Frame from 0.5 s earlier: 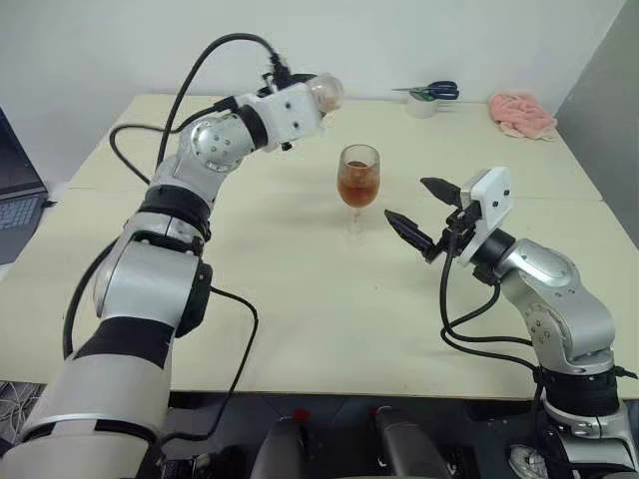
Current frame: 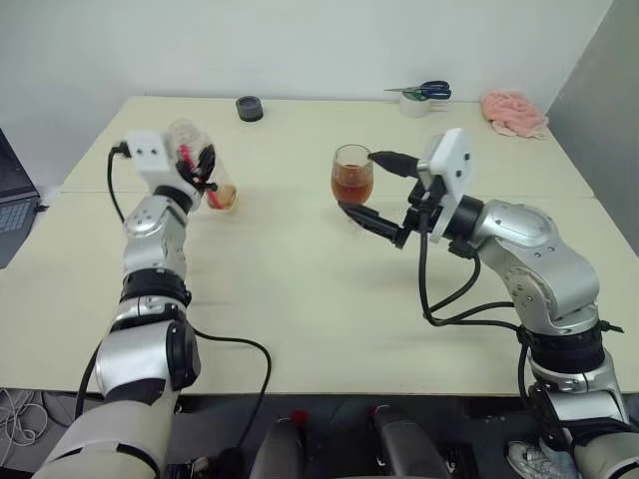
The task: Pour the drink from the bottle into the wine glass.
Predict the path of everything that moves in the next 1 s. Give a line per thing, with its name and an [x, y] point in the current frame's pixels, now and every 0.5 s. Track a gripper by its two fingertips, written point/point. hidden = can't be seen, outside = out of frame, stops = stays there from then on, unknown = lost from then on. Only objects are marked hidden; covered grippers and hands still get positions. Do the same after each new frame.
clear plastic bottle with red stripe: [202, 166] [202, 181] [208, 180]
left gripper: [177, 146]/[212, 145] [183, 185]/[218, 184] [173, 233]/[218, 236]
right gripper: [367, 156]/[337, 202] [349, 164]/[326, 212] [394, 168]/[367, 209]

